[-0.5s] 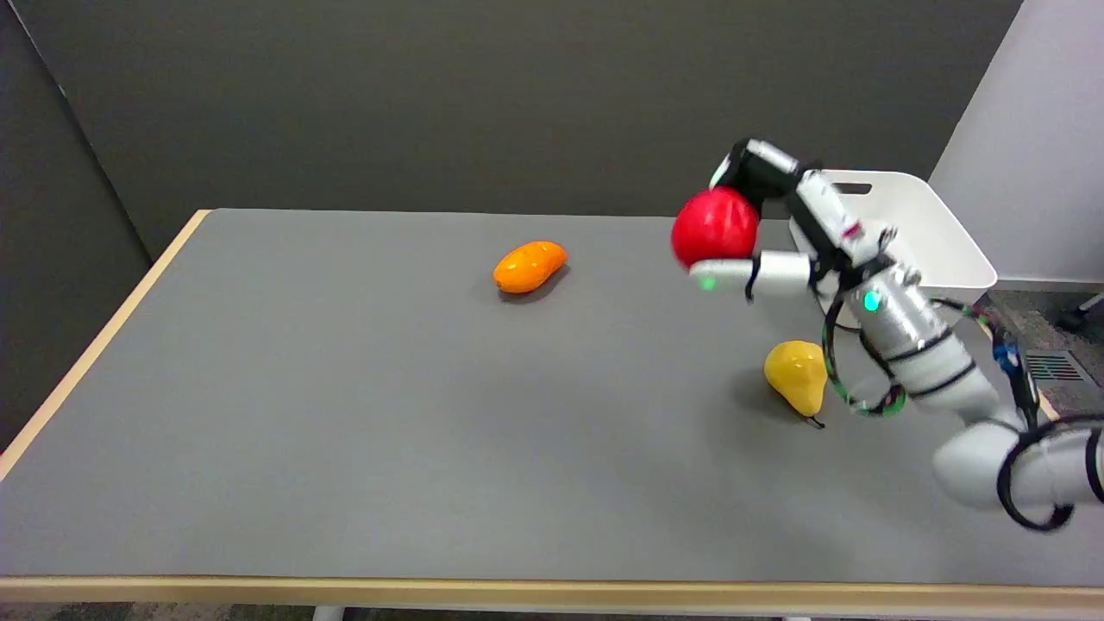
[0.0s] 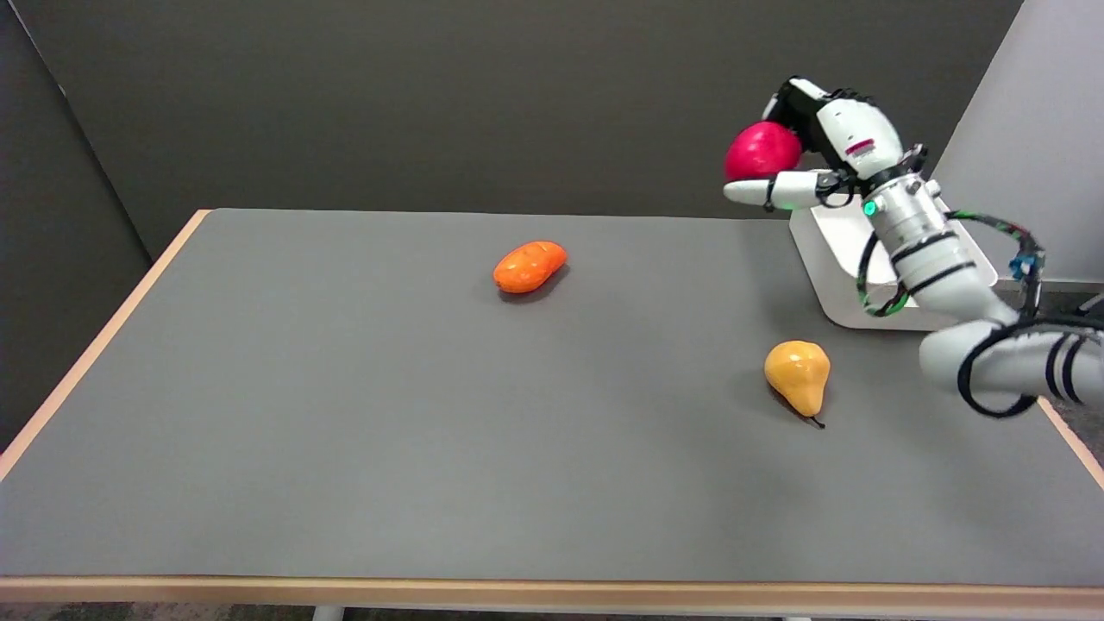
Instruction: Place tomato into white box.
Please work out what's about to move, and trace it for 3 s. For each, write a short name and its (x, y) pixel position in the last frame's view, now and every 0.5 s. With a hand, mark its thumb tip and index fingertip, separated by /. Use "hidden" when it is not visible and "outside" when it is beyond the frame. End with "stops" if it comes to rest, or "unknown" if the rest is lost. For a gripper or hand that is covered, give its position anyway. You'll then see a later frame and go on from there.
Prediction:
red tomato: (764, 157) (843, 174) (909, 193) (869, 243) (890, 223) (859, 215) (847, 217)
right robot hand: (726, 191)/(766, 121) (802, 204)/(848, 143) (864, 219)/(916, 166) (845, 209)/(880, 147) (840, 209)/(890, 155) (873, 189)/(923, 148) (896, 194)/(934, 147)

